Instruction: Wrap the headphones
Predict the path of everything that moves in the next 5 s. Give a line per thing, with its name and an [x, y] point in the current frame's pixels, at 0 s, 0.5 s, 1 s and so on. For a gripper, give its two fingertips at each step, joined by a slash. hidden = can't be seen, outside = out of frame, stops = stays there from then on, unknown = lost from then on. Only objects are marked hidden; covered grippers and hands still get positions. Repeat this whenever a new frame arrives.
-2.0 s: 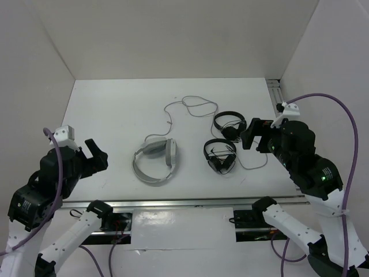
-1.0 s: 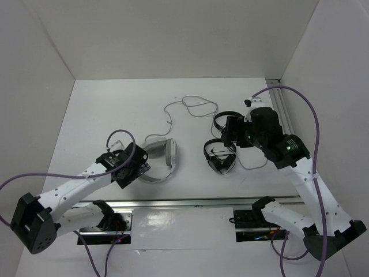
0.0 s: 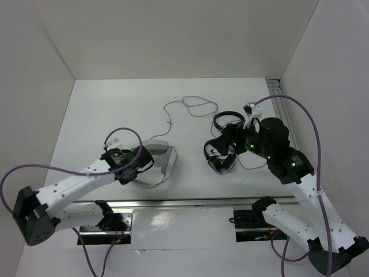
white headphones with grey cable: [155, 162] [140, 131] [145, 126] [143, 121] [146, 119] [149, 116] [154, 113] [157, 108] [155, 108] [146, 102] [135, 88]
robot's left gripper: [128, 176]/[129, 176] [105, 130]/[105, 130] [110, 124]/[110, 124] [107, 120]/[107, 120] [108, 118]/[108, 118] [111, 117]/[112, 117] [131, 126]/[131, 126] [140, 125]/[140, 124] [135, 125]/[135, 125] [124, 123]/[125, 123] [113, 107]/[113, 107]
robot's right gripper: [211, 142]/[227, 138] [199, 142]/[209, 127] [169, 159]/[176, 142] [170, 151]/[180, 135] [180, 134]/[188, 125] [180, 129]/[182, 126] [177, 128]/[177, 128] [167, 145]/[167, 145] [155, 154]/[155, 154] [144, 171]/[143, 169] [139, 181]/[138, 180]

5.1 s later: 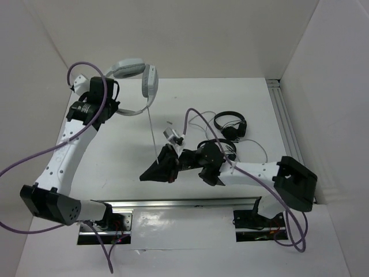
white headphones with grey cable: [133, 85] [134, 102] [149, 124] [152, 112] [152, 98] [156, 100] [158, 124] [152, 138] [131, 104] [131, 91] [133, 101]
robot's left gripper: [111, 106]/[111, 106] [109, 115]/[109, 115] [127, 126]/[127, 126] [126, 119]/[126, 119] [135, 121]/[135, 121] [141, 120]/[142, 120] [141, 127]/[142, 127] [127, 137]/[127, 137] [96, 119]/[96, 119] [103, 101]/[103, 101] [104, 108]/[104, 108]
robot's right gripper: [139, 179]/[139, 179] [132, 151]/[132, 151] [157, 140]/[157, 140] [152, 142]/[152, 142] [142, 156]/[142, 156] [137, 153]/[137, 153] [135, 143]/[135, 143] [155, 132]/[155, 132] [178, 122]/[178, 122] [169, 136]/[175, 126] [165, 131]/[170, 118]

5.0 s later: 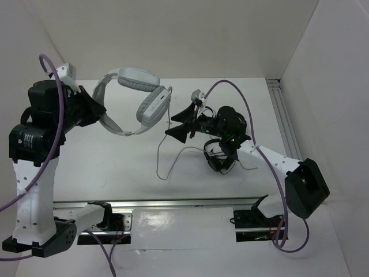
white headphones with grey cable: [133, 101] [137, 102] [152, 100] [145, 101] [139, 101] [134, 96] [139, 101] [147, 114] [159, 131] [170, 142] [172, 145]
robot's left gripper: [104, 108]/[104, 108] [106, 111]/[107, 110] [138, 123]/[139, 123] [127, 121]/[127, 120] [119, 121]/[119, 121] [110, 113]/[110, 113] [106, 112]/[106, 111] [123, 118]/[123, 118] [140, 133]/[140, 133] [146, 133]/[146, 133] [147, 138]/[147, 138]
robot's right gripper: [165, 131]/[171, 118] [164, 124]/[164, 124] [148, 134]/[148, 134] [144, 139]/[144, 139] [135, 147]/[136, 146] [132, 167]/[131, 163] [128, 158]/[128, 158] [141, 138]/[141, 138] [165, 128]/[165, 128] [177, 108]/[178, 107] [179, 96]/[181, 94]

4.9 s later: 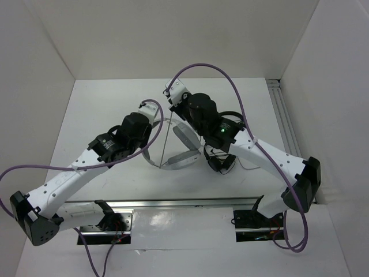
white headphones with grey cable: [173, 144] [169, 149] [167, 141] [170, 139] [175, 132] [171, 104] [144, 64] [143, 95] [161, 134] [177, 144] [173, 135]
robot's left gripper: [146, 134]/[146, 135] [141, 137]/[142, 137] [138, 132]/[138, 132] [141, 127]/[141, 127] [144, 125]/[145, 125] [136, 102]/[136, 102] [113, 65]/[113, 65] [115, 102]/[115, 102] [136, 130]/[137, 130] [153, 139]/[153, 139] [143, 125]/[143, 125]
robot's right gripper: [178, 98]/[180, 97] [182, 91]/[182, 91] [168, 102]/[168, 102] [161, 101]/[161, 101] [169, 90]/[169, 90] [148, 133]/[148, 133] [157, 164]/[157, 164] [152, 155]/[152, 155] [160, 122]/[160, 122] [191, 98]/[191, 98] [171, 101]/[171, 101]

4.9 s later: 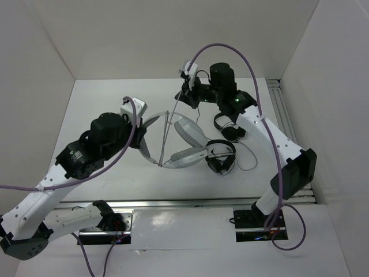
white headphones with grey cable: [175, 140] [168, 116] [155, 97] [153, 114] [164, 141] [166, 145] [164, 143] [160, 86] [149, 105] [155, 141] [168, 154]
robot's left gripper: [146, 130]/[146, 130] [138, 117]/[138, 117] [122, 69]/[122, 69] [121, 117]/[121, 117] [136, 132]/[136, 132] [144, 133]/[144, 134] [139, 125]/[139, 125] [122, 79]/[122, 79] [115, 97]/[116, 97] [126, 139]/[126, 139] [145, 146]/[145, 146]
robot's right gripper: [176, 97]/[176, 97] [159, 134]/[159, 134] [153, 154]/[153, 154] [149, 162]/[149, 162] [179, 120]/[179, 120] [179, 106]/[179, 106] [160, 112]/[160, 112] [144, 147]/[144, 147] [148, 158]/[148, 158] [165, 155]/[165, 155] [185, 99]/[185, 99]

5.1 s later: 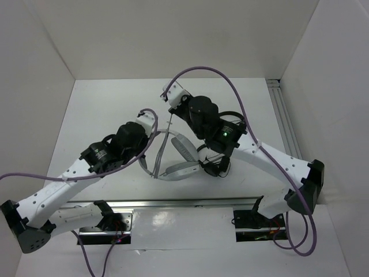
white headphones with grey cable: [170, 155] [162, 139] [164, 124] [163, 110] [161, 102] [157, 98] [154, 106] [158, 130] [172, 166] stops
robot's left gripper: [145, 143]/[145, 143] [132, 125]/[133, 125] [134, 114]/[134, 114] [127, 100]/[127, 100] [124, 94]/[125, 94] [119, 92]/[119, 92] [116, 86]/[117, 86] [133, 127]/[133, 127] [154, 151]/[154, 151] [158, 148]/[158, 149] [156, 148]/[156, 148]
robot's right gripper: [181, 95]/[181, 95] [166, 95]/[166, 95] [157, 119]/[157, 119] [151, 140]/[151, 140] [149, 151]/[150, 147] [151, 153]/[151, 152] [146, 172]/[146, 171] [155, 170]/[155, 169] [181, 152]/[181, 151] [187, 137]/[188, 136] [195, 132]/[202, 124]

